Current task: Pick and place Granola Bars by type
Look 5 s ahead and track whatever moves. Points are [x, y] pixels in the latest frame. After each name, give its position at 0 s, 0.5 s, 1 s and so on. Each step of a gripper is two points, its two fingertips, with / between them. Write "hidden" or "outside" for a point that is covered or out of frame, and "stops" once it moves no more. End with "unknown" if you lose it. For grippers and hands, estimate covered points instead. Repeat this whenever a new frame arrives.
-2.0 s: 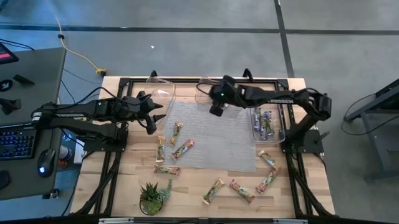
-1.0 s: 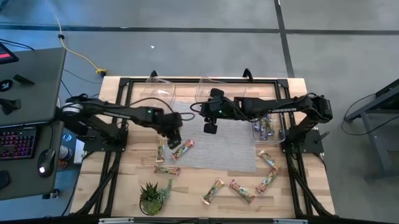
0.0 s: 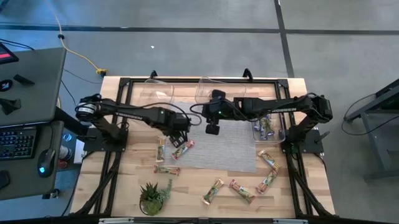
robot's left gripper: [172, 130]/[176, 136] [178, 133]/[178, 140] [175, 128]/[176, 136] [176, 132]/[177, 137] [178, 137]/[178, 137] [182, 135]/[182, 135] [182, 135]/[182, 137] [182, 134]/[182, 143] [183, 141]/[183, 142] [194, 110]/[194, 113] [217, 103]/[217, 105]
robot's right gripper: [202, 115]/[203, 109] [206, 116]/[207, 110] [206, 116]/[207, 110] [206, 116]/[207, 111] [206, 116]/[207, 111] [206, 116]/[207, 111] [206, 116]/[207, 111] [207, 117]/[208, 111] [207, 117]/[208, 111] [223, 134]/[226, 129] [235, 133]/[240, 129]

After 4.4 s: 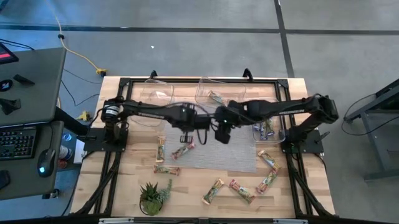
robot's left gripper: [191, 119]/[190, 122] [217, 101]/[217, 103] [217, 99]/[217, 102] [216, 85]/[216, 87] [213, 90]/[215, 95] [207, 83]/[209, 91] [191, 96]/[192, 104] [192, 93]/[194, 101] [194, 94]/[196, 102] [198, 103]/[199, 112] [196, 104]/[197, 112]
robot's right gripper: [218, 127]/[220, 122] [229, 136]/[233, 132] [240, 109]/[245, 106] [243, 95]/[249, 92] [235, 95]/[240, 92] [241, 92]/[246, 89] [250, 133]/[253, 128] [265, 163]/[268, 159] [271, 162]/[275, 158] [285, 166]/[289, 162] [271, 163]/[273, 158]

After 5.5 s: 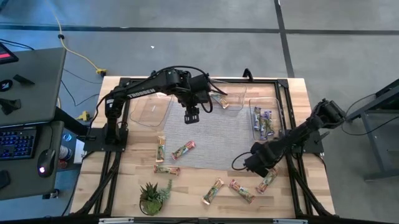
red granola bar: [267, 182] [266, 182] [264, 185] [264, 185] [262, 189] [259, 195] stops
robot's left gripper: [196, 105]/[197, 113] [194, 106]/[195, 114] [193, 106]/[194, 114] [193, 106]/[194, 114] [193, 106]/[194, 114] [183, 102]/[184, 110] [177, 88]/[179, 97] [175, 88]/[177, 98] [172, 93]/[175, 102] [157, 122]/[163, 129] [148, 133]/[155, 138]
robot's right gripper: [269, 160]/[272, 156] [273, 164]/[276, 160] [269, 167]/[272, 163] [261, 171]/[263, 166] [260, 171]/[261, 170] [234, 167]/[234, 167] [214, 98]/[214, 98] [222, 90]/[222, 90] [217, 89]/[220, 85] [213, 88]/[216, 84] [213, 88]/[216, 83]

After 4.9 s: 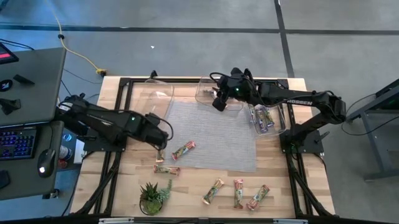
yellow granola bar: [161, 149] [161, 149] [161, 149] [161, 149] [161, 149] [163, 149] [168, 149] [186, 112] [201, 86] [206, 96] [205, 98]
robot's left gripper: [148, 133]/[155, 138] [154, 145]/[161, 147] [155, 150]/[162, 151] [157, 149]/[164, 150] [157, 148]/[164, 150] [159, 149]/[162, 150] [168, 149]/[168, 149] [186, 111]/[186, 111] [202, 86]/[202, 86] [205, 88]/[206, 90] [202, 95]/[201, 99]

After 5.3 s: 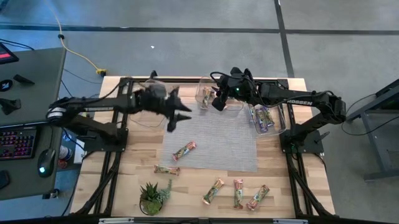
red granola bar: [184, 151] [184, 151] [184, 151] [184, 152] [177, 142] [164, 125] [151, 109] [149, 104] stops
robot's left gripper: [192, 112]/[192, 118] [187, 137]/[188, 145] [185, 144]/[187, 151] [184, 145]/[187, 152] [185, 149]/[186, 152] [172, 126]/[173, 128] [143, 95]/[145, 96] [150, 102]/[151, 104] [155, 104]/[158, 109] [168, 128]/[166, 134] [169, 160]/[166, 167]

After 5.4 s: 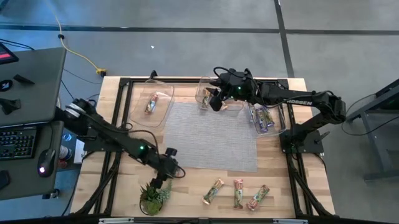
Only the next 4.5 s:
red granola bar: hidden [166, 170] [166, 170] [166, 170] [167, 167] [161, 149] [156, 119] [156, 105] [155, 108] [155, 111]
robot's left gripper: [177, 172]/[174, 178] [180, 160]/[177, 167] [179, 164]/[174, 169] [176, 169]/[172, 174] [175, 170]/[172, 173] [168, 147]/[167, 148] [160, 105]/[160, 107] [155, 99]/[156, 101] [153, 100]/[155, 104] [153, 92]/[155, 97]
robot's right gripper: [206, 88]/[209, 84] [207, 91]/[210, 87] [208, 93]/[211, 89] [208, 93]/[211, 89] [208, 93]/[211, 89] [208, 93]/[211, 89] [209, 98]/[211, 93] [207, 103]/[209, 98] [205, 127]/[205, 121] [212, 173]/[209, 168]

